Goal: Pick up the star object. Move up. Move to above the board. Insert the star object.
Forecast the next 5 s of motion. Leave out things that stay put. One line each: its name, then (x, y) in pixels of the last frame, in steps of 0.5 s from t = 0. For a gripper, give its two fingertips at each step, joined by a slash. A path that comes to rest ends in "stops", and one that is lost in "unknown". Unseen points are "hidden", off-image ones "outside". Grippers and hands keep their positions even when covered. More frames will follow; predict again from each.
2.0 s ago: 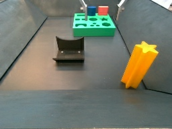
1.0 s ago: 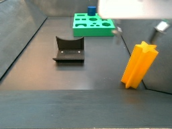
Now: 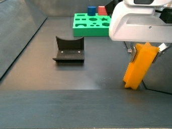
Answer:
orange star prism: (140, 66) (141, 66) (143, 66) (148, 56) (154, 42) (149, 26) (139, 14) (121, 6) (104, 0) hidden hidden
gripper: (135, 61)/(148, 61) (134, 61)/(147, 61) (137, 60)/(150, 61) (142, 45)/(157, 45) (151, 27)/(167, 28) outside outside outside outside outside outside

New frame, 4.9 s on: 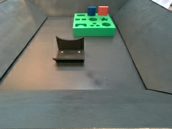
orange star prism: hidden hidden (103, 1) (107, 4) (111, 6) (108, 6) (105, 7) (105, 8) (105, 7) (105, 6) (107, 7)
gripper: outside outside outside outside outside outside outside outside outside outside outside/(112, 0)

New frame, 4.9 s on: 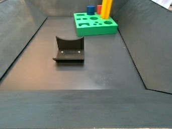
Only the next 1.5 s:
orange star prism: (107, 6) (109, 7) (111, 8) (111, 8)
green board with shaped holes: (95, 24) (97, 24) (100, 24) (100, 24)
blue cylinder: (91, 10) (93, 10) (96, 10) (97, 10)
red square block: (102, 9) (104, 10) (107, 10) (108, 10)
gripper: outside outside (110, 0)/(116, 1) (109, 2)/(115, 3)

